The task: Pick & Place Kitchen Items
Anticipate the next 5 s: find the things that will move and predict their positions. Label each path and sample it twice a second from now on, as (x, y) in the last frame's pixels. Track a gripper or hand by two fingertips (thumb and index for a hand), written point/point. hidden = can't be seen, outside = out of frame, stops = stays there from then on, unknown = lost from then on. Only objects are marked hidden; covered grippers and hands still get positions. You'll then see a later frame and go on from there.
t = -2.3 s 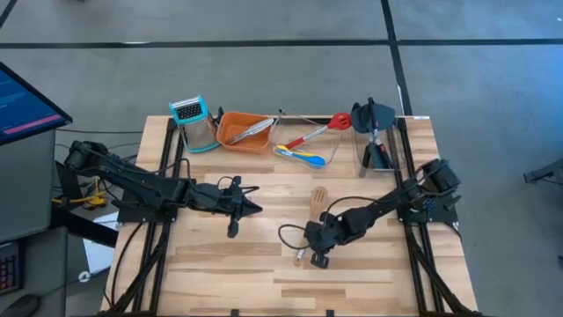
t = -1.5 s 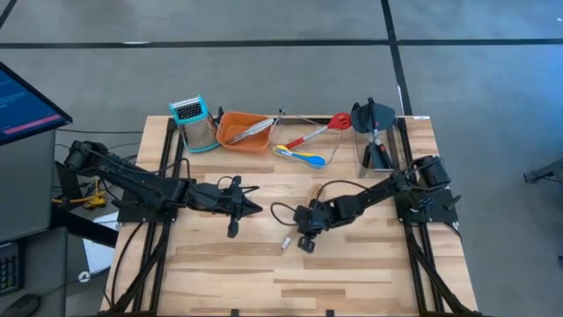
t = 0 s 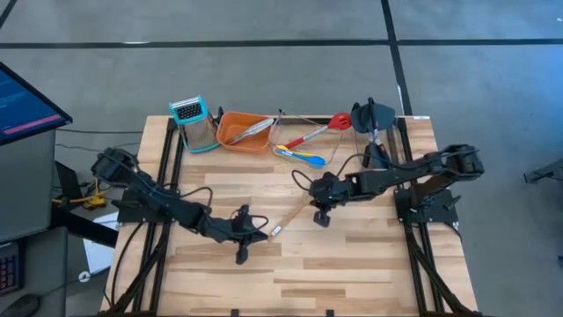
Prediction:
wooden slotted spatula: (295, 210) (295, 210) (295, 210) (296, 223) (302, 228) (302, 228) (302, 228) (301, 225) (301, 223) (301, 220) (300, 217)
robot's left gripper: (268, 237)/(268, 237) (270, 238)/(270, 238) (269, 239)/(269, 239) (270, 238)/(270, 238) (269, 242)/(269, 242) (274, 255)/(274, 255) (279, 260)/(279, 260) (274, 250)/(274, 250) (275, 236)/(275, 236) (272, 225)/(272, 225) (262, 216)/(262, 216)
robot's right gripper: (310, 204)/(310, 204) (313, 185)/(313, 185) (312, 189)/(312, 189) (313, 205)/(313, 205) (320, 212)/(320, 212) (314, 203)/(314, 203) (314, 194)/(314, 194) (314, 194)/(314, 194) (320, 208)/(320, 208) (328, 207)/(328, 207) (333, 207)/(333, 207)

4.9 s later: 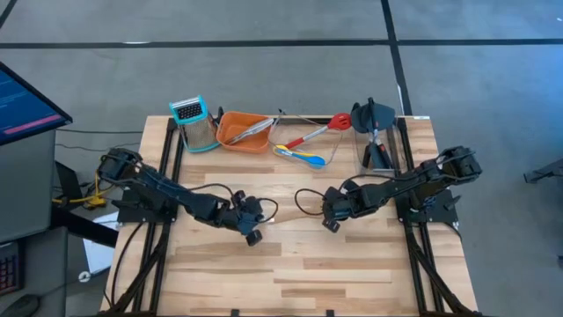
robot's left gripper: (263, 217)/(263, 217) (257, 217)/(257, 217) (256, 220)/(256, 220) (256, 223)/(256, 223) (253, 224)/(253, 224) (255, 219)/(255, 219) (257, 212)/(257, 212) (257, 219)/(258, 219) (257, 229)/(257, 229) (255, 240)/(255, 240) (253, 247)/(253, 247)
robot's right gripper: (332, 207)/(332, 207) (330, 207)/(330, 207) (327, 208)/(327, 208) (327, 207)/(327, 207) (319, 215)/(319, 215) (322, 218)/(322, 218) (319, 214)/(319, 214) (311, 200)/(311, 200) (305, 210)/(305, 210) (300, 215)/(299, 209) (299, 216)/(297, 205)

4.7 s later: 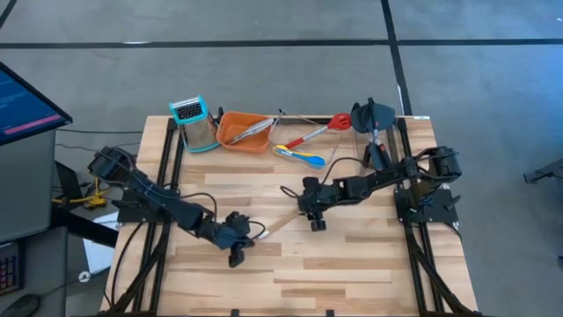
robot's left gripper: (254, 245)/(254, 245) (253, 247)/(253, 247) (254, 245)/(254, 246) (255, 242)/(255, 242) (246, 222)/(246, 222) (249, 219)/(249, 219) stops

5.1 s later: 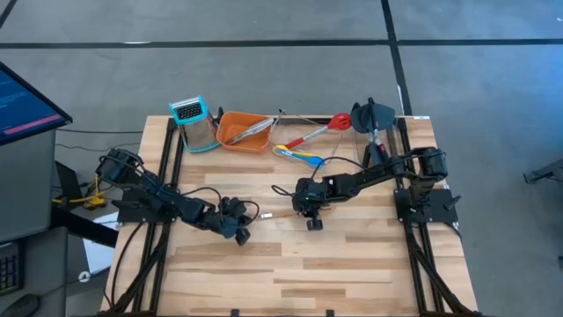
wooden slotted spatula: (297, 211) (297, 195) (296, 173) (297, 146) (299, 132) (302, 141) stops
robot's left gripper: (251, 221)/(251, 221) (251, 221)/(251, 221) (251, 223)/(251, 223) (252, 221)/(252, 221) (252, 221)/(252, 221) (252, 221)/(252, 221) (253, 218)/(253, 218) (252, 210)/(252, 210) (232, 203)/(232, 203) (218, 187)/(218, 187) (198, 171)/(198, 171)
robot's right gripper: (301, 213)/(300, 210) (297, 209)/(297, 206) (297, 178)/(297, 175) (293, 132)/(294, 129) (296, 134)/(298, 131) (296, 138)/(303, 126) (312, 146)/(315, 137) (323, 166)/(323, 166) (337, 173)/(337, 173) (355, 170)/(355, 170) (365, 165)/(365, 165)

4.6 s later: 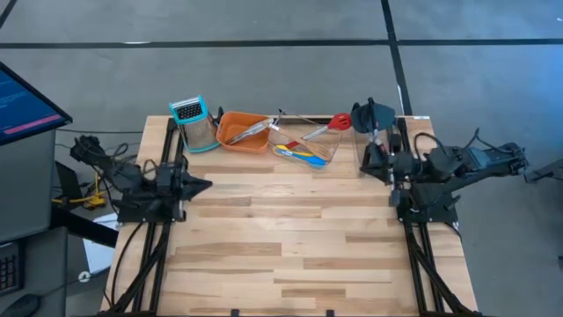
robot's left gripper: (214, 184)/(214, 184) (195, 168)/(195, 168) (212, 167)/(212, 167) (205, 158)/(205, 158) (187, 153)/(187, 154) (189, 156)/(189, 156) (189, 156)/(189, 156) (191, 176)/(191, 177) (204, 195)/(204, 195) (214, 202)/(214, 202) (218, 206)/(218, 206)
robot's right gripper: (359, 169)/(359, 169) (365, 167)/(365, 167) (367, 167)/(367, 167) (374, 163)/(374, 163) (378, 163)/(378, 163) (389, 154)/(389, 154) (396, 160)/(396, 160) (394, 183)/(394, 183) (374, 199)/(374, 199) (370, 213)/(370, 213) (370, 221)/(370, 221)

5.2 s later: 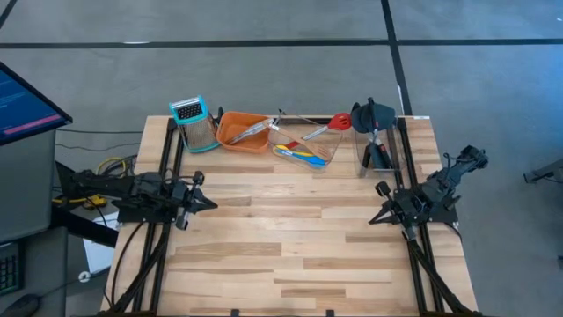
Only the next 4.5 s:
hand on the left: outside outside outside outside outside outside (0, 306)/(5, 301) (2, 310)/(15, 300) (6, 312)/(24, 301) (7, 315)/(22, 306)
hand on the right: outside outside outside outside outside outside outside outside (507, 234)/(497, 238) (508, 203)/(488, 215)

